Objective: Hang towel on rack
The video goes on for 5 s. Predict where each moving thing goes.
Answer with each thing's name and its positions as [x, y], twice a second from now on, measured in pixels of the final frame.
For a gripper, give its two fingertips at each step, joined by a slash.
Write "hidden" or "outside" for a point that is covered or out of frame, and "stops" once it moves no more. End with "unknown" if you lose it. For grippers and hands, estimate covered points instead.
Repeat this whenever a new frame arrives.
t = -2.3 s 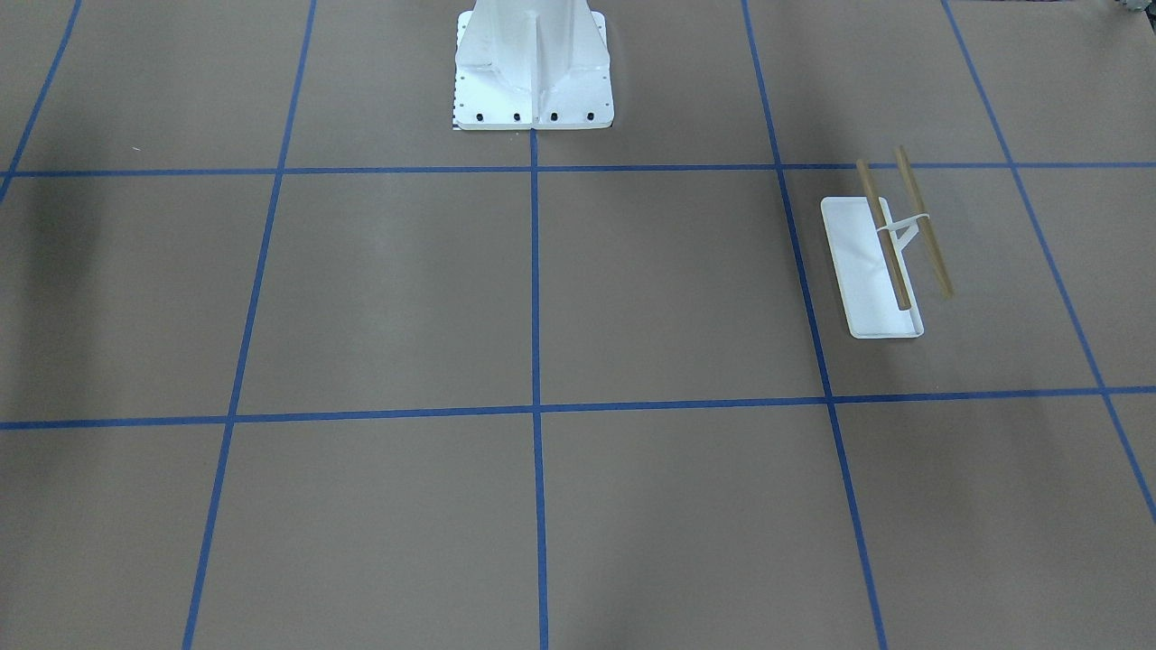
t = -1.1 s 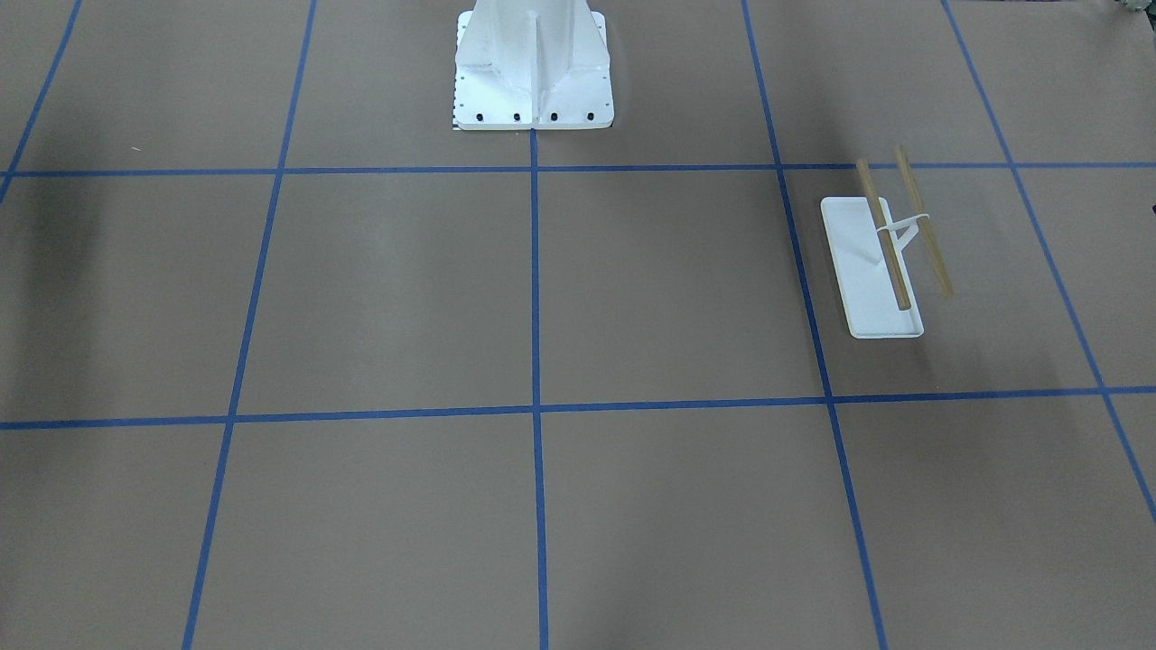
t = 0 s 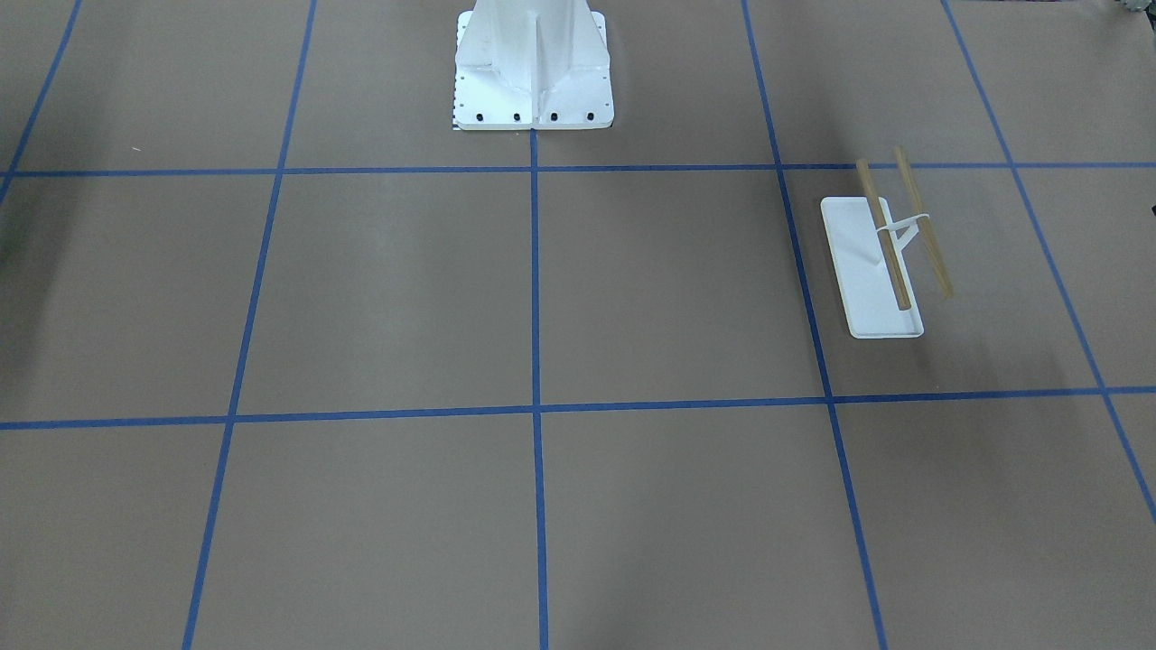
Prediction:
blue and grey towel: hidden hidden hidden hidden hidden hidden hidden hidden hidden [112, 336] [322, 284]
robot's left gripper: outside/[1154, 218] outside/[1154, 218] outside outside outside outside outside outside outside outside/[1131, 257] [1084, 294]/[1043, 292]
robot's right gripper: outside outside outside outside outside outside outside outside outside [17, 284]/[16, 284] [297, 217]/[296, 217]

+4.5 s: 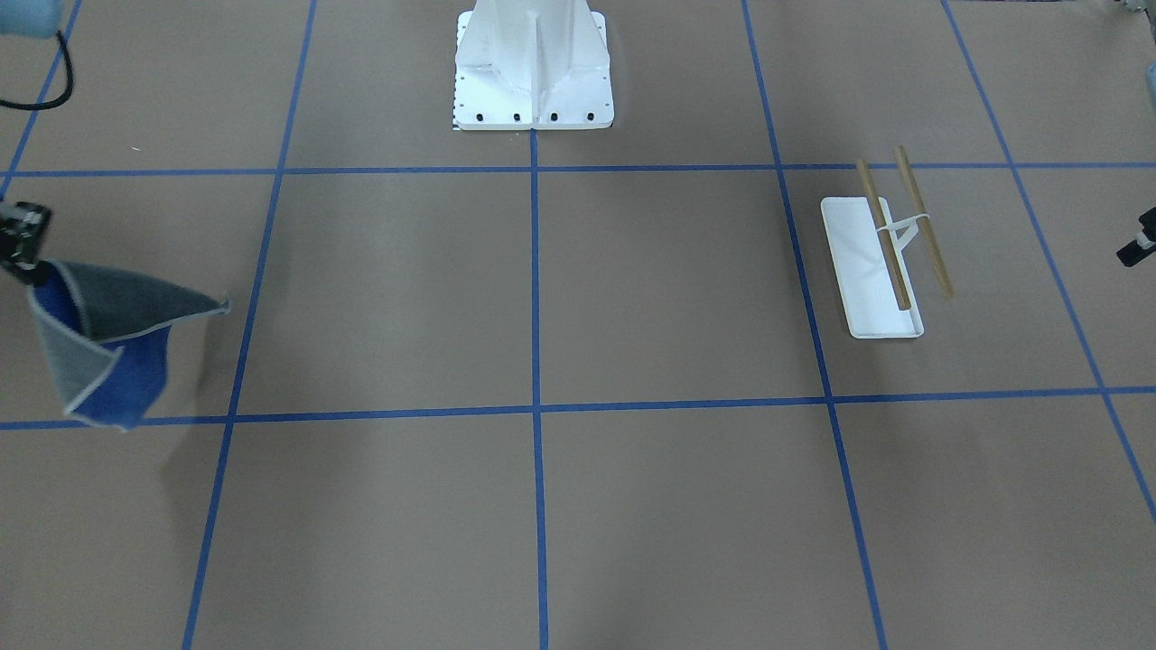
blue and grey towel: [112, 336] [337, 280] [475, 271] [537, 282] [583, 296] [600, 295] [614, 292] [620, 287] [623, 282] [637, 275] [693, 263]
robot's left gripper: outside/[1127, 260] [1075, 295]/[1035, 294] [971, 294]/[942, 299] [848, 277]/[816, 272] [726, 236]/[710, 258] [696, 227]/[695, 267] [673, 226]/[674, 266] [670, 229]/[673, 267] [665, 238]/[669, 265] [665, 247]/[665, 248] [677, 235]/[677, 235]
robot's right gripper: [39, 279]/[38, 279] [314, 214]/[313, 214] [476, 203]/[475, 203] [550, 210]/[549, 210] [600, 227]/[599, 227] [624, 223]/[623, 223] [649, 213]/[648, 213] [650, 213]/[650, 213] [653, 203]/[653, 203] [653, 201]/[652, 201] [638, 202]/[603, 196]

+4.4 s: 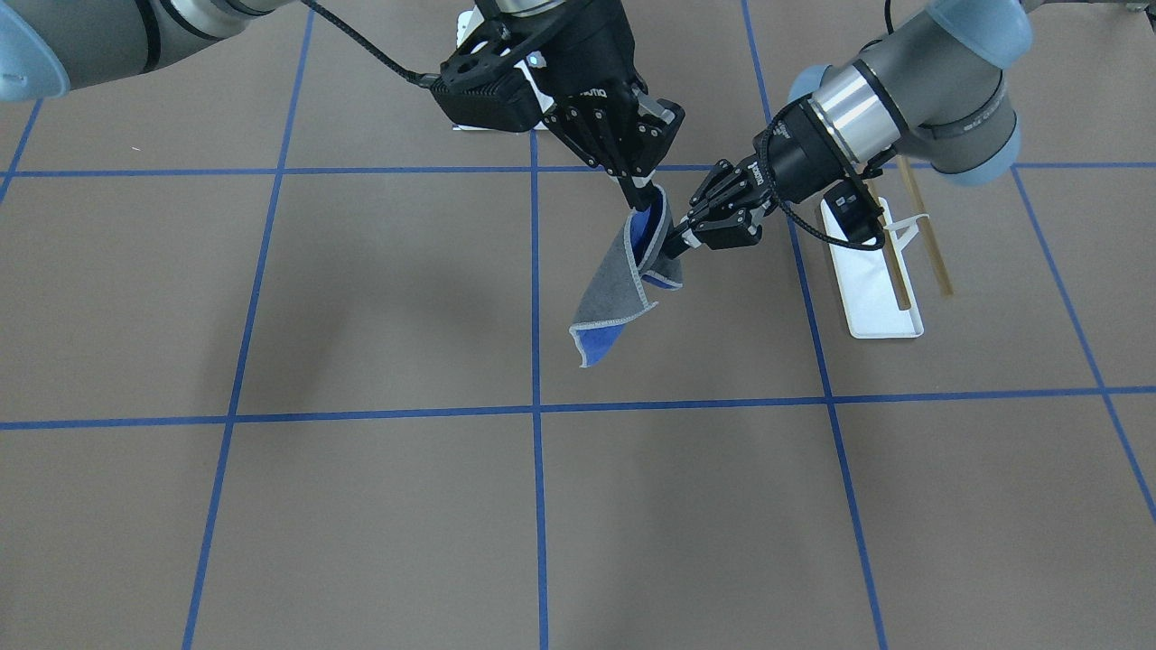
blue and grey towel: [625, 278] [681, 266] [737, 253] [793, 240] [843, 237] [891, 233] [920, 230] [929, 227] [925, 229] [912, 235] [900, 241]
robot's left gripper: [665, 250]/[665, 251] [673, 238]/[673, 238] [706, 221]/[705, 221] [805, 205]/[805, 204] [885, 184]/[884, 183] [964, 198]/[964, 197] [989, 208]/[989, 208] [1003, 206]/[1003, 205] [1014, 212]/[1001, 203] [1047, 221]/[1014, 195] [1134, 255]/[1090, 238]
robot's right gripper: [653, 201]/[652, 201] [646, 205]/[624, 201] [591, 191]/[524, 182] [564, 199]/[498, 190] [551, 210]/[485, 200] [548, 213]/[482, 203] [546, 214]/[480, 204] [485, 235]/[423, 222] [463, 244]/[402, 230] [446, 253]/[387, 236] [334, 273]/[273, 256]

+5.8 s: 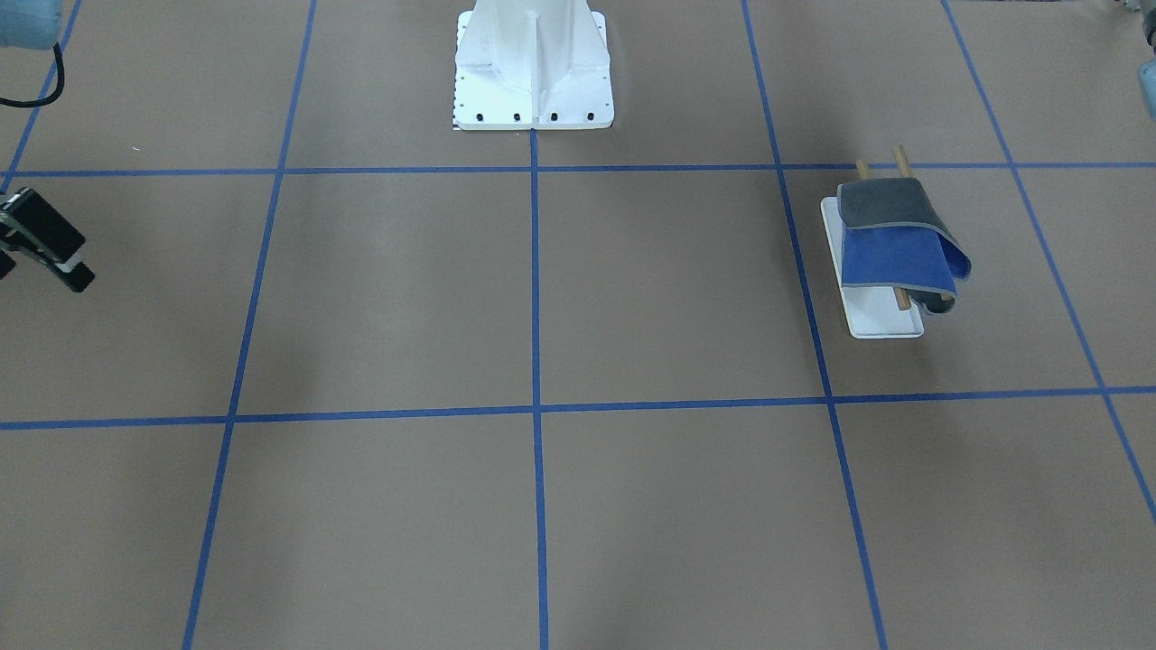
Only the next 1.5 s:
robot's right gripper: [61, 280]/outside outside outside outside

